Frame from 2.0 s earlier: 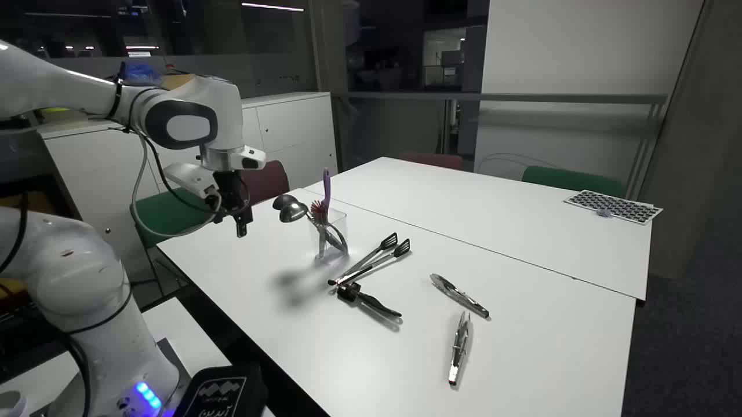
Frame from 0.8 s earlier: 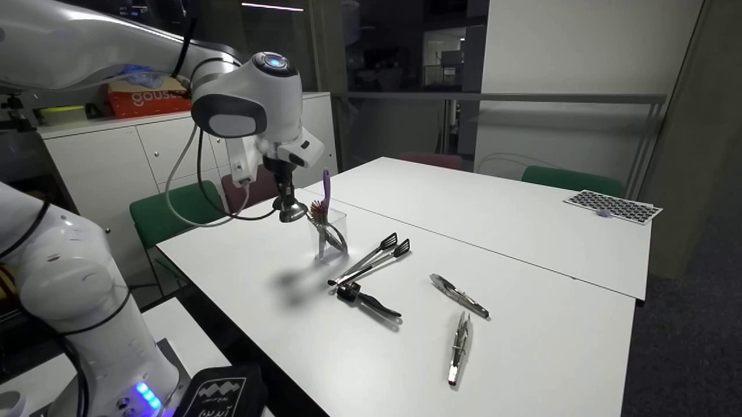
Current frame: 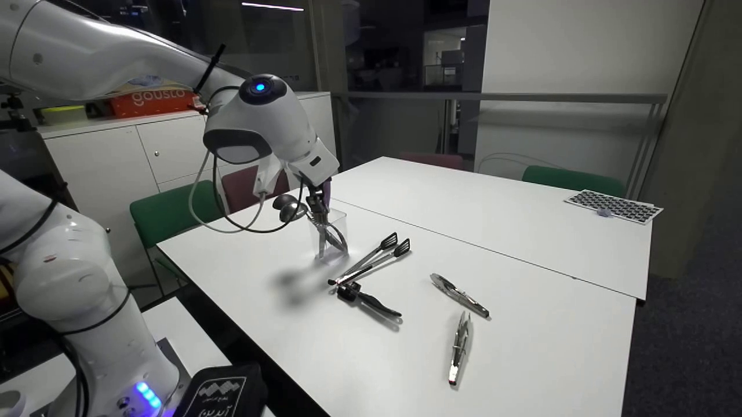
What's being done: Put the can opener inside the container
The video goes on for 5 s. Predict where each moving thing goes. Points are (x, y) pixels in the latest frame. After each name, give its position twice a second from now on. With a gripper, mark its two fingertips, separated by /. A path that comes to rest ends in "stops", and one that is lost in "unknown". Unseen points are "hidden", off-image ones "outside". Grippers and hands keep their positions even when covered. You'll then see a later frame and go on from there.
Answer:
gripper: (327, 212)/(329, 183) (326, 214)/(328, 184) (325, 237)/(330, 209) (341, 266)/(337, 241) (328, 260)/(318, 236) (324, 245)/(324, 218) (341, 250)/(351, 224) (340, 249)/(352, 224) (344, 262)/(358, 239) (366, 289)/(385, 271) (367, 297)/(388, 279)

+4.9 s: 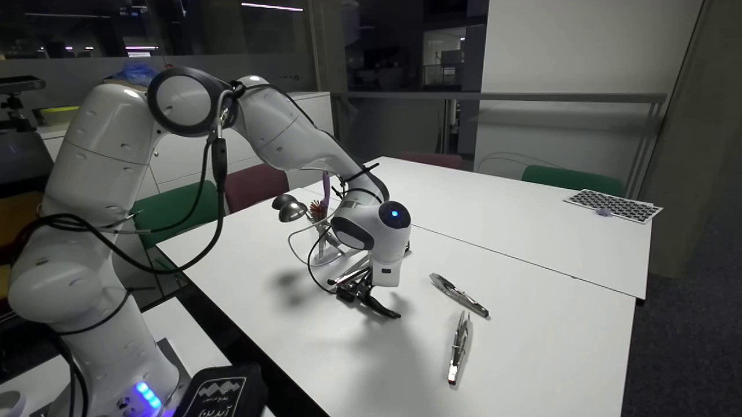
gripper: (368, 295)/(388, 277) (361, 300)/(383, 281) (349, 297)/(371, 277) (337, 296)/(358, 276) (327, 299)/(348, 281) (327, 300)/(348, 283) (335, 297)/(355, 280) (337, 301)/(358, 285) (339, 304)/(356, 292) stops

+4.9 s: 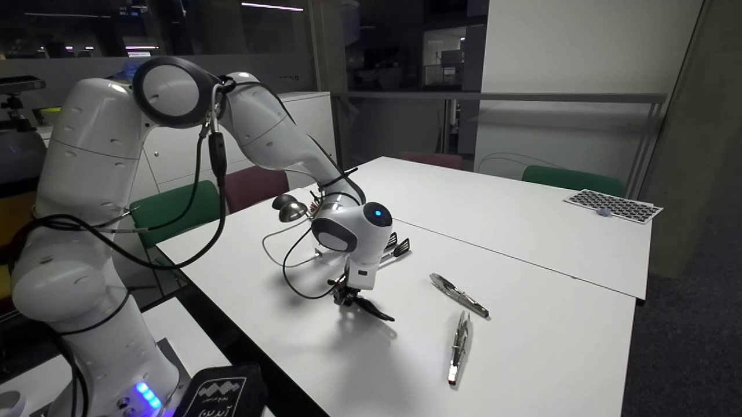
black can opener: (361, 303) (356, 288) (340, 259) (321, 227) (312, 211) (307, 203) (303, 196) (300, 193) (296, 184) (294, 174) (300, 172)
gripper: (342, 302)/(357, 292) (339, 293)/(354, 281) (320, 268)/(329, 253) (297, 233)/(303, 215) (282, 211)/(287, 190) (278, 199)/(284, 178) (278, 197)/(286, 178) (278, 191)/(287, 173) (274, 178)/(282, 161) (271, 170)/(277, 154) (280, 167)/(285, 152)

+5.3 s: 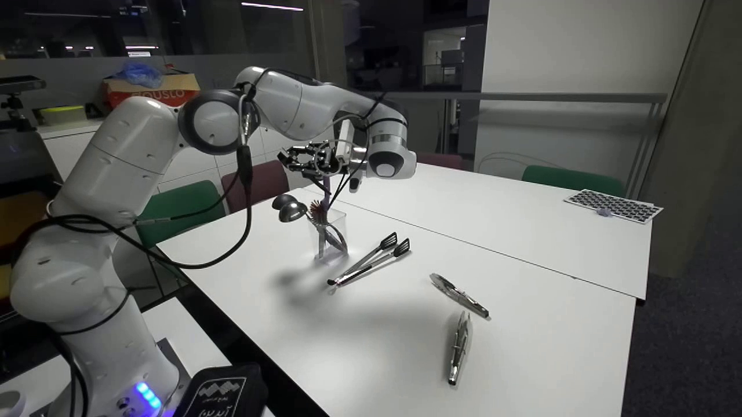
black can opener: (306, 173) (315, 180) (322, 188) (327, 195) (328, 201) (327, 207) (327, 213) (328, 219) (328, 225) stops
gripper: (287, 168)/(292, 153) (297, 169)/(303, 157) (303, 174)/(308, 165) (309, 177)/(314, 169) (311, 179)/(316, 171) (312, 182)/(317, 175) (314, 188)/(319, 181) (316, 192)/(322, 184) (317, 194)/(323, 187) (319, 201)/(326, 195) (320, 209)/(327, 202)

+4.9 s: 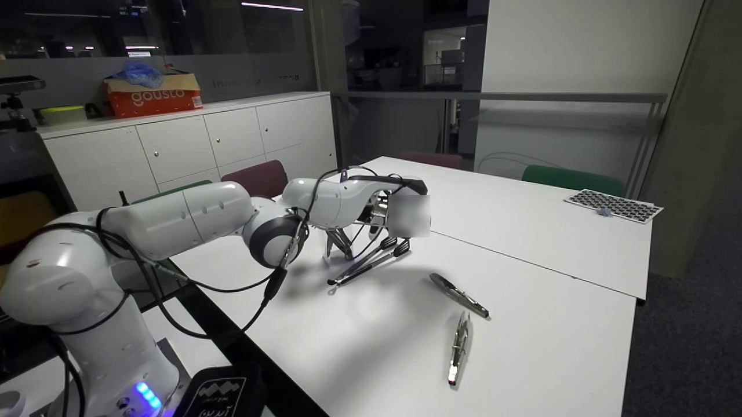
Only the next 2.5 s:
gripper: (320, 208)/(326, 201) (324, 221)/(332, 210) (338, 212)/(344, 199) (360, 208)/(364, 197) (391, 230)/(388, 223) (415, 236)/(406, 230)

